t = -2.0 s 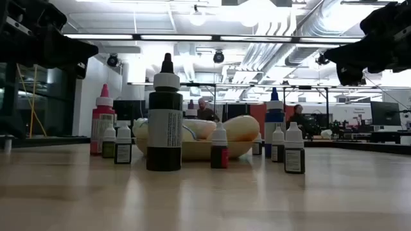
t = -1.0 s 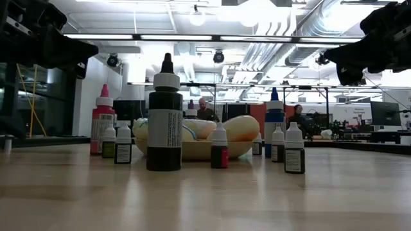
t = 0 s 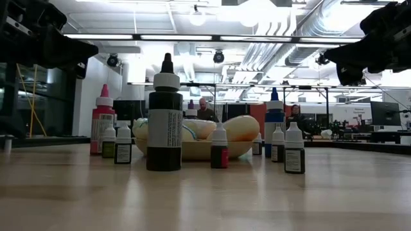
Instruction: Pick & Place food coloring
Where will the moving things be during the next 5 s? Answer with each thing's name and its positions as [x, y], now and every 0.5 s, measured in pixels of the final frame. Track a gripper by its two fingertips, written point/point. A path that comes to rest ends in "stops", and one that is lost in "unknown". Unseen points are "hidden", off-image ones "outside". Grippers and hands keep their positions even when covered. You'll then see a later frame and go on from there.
robot's left gripper: [97, 56]/[97, 56] [97, 56]/[97, 56] [97, 56]/[97, 56] [100, 52]/[100, 52] [90, 32]/[89, 30] [100, 27]/[92, 17] [119, 33]/[114, 25] [121, 42]/[120, 35] [103, 46]/[106, 40] [109, 61]/[103, 57] [115, 70]/[99, 63]

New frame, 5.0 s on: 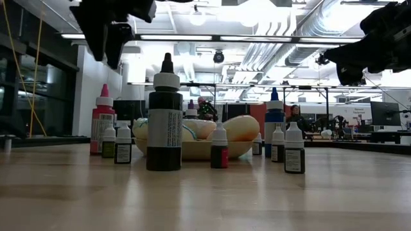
large pink food coloring bottle: [103, 122] [103, 122] [103, 122] [103, 122] [103, 122] [102, 121] [102, 107] [115, 61] [135, 41] [167, 50] [176, 63]
robot's left gripper: [115, 69]/[100, 62] [116, 89]/[94, 85] [119, 102]/[95, 99] [116, 107]/[93, 106] [113, 108]/[100, 106] [110, 107]/[102, 106] [109, 93]/[103, 91] [119, 49]/[116, 45] [138, 33]/[139, 27] [174, 39]/[179, 35] [170, 68]/[176, 67]

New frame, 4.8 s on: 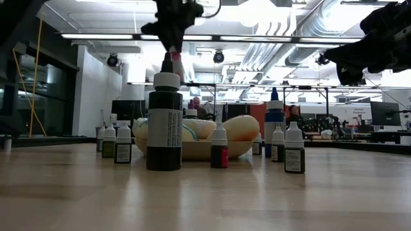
robot's left gripper: [172, 57]/[178, 55] [173, 81]/[178, 81] [175, 101]/[180, 102] [170, 106]/[175, 107] [169, 116]/[175, 117] [169, 119]/[176, 120] [168, 119]/[176, 120] [168, 119]/[179, 121] [169, 108]/[184, 111] [173, 84]/[187, 84] [183, 77]/[189, 69]

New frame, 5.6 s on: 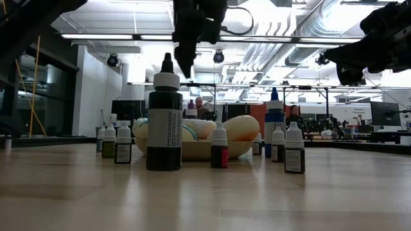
small blue food coloring bottle: [101, 140] [101, 140] [101, 140] [101, 140] [101, 140] [101, 140] [101, 140] [101, 140] [101, 140] [101, 140] [108, 127]
robot's left gripper: [187, 79]/[190, 67] [161, 80]/[173, 75] [106, 94]/[122, 90] [92, 123]/[108, 121] [93, 133]/[106, 135] [95, 136]/[105, 137] [97, 136]/[103, 137] [102, 136]/[106, 137] stops

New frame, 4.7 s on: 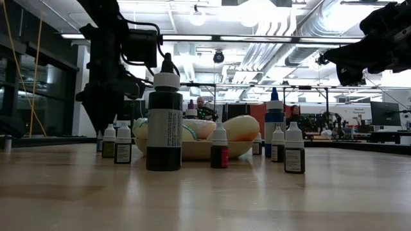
small blue food coloring bottle: [101, 140] [112, 119] [130, 86] [143, 84] hidden hidden hidden hidden hidden hidden hidden
robot's left gripper: [101, 136]/[105, 137] [104, 132]/[105, 132] [131, 84]/[132, 84] [143, 83]/[144, 83] [165, 92]/[166, 92] [171, 113]/[173, 113] [171, 126]/[174, 127] [167, 136]/[170, 136] [166, 135]/[173, 136] [170, 129]/[180, 130] [172, 104]/[183, 104]

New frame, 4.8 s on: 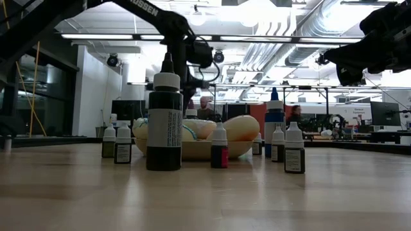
robot's left gripper: [171, 116]/[182, 116] [163, 85]/[174, 85] [138, 78]/[150, 77] [125, 101]/[138, 98] [136, 116]/[149, 113] [137, 130]/[150, 130] [143, 134]/[155, 134] [144, 139]/[153, 139] [146, 138]/[151, 139] [150, 124]/[152, 124] [167, 92]/[169, 92]

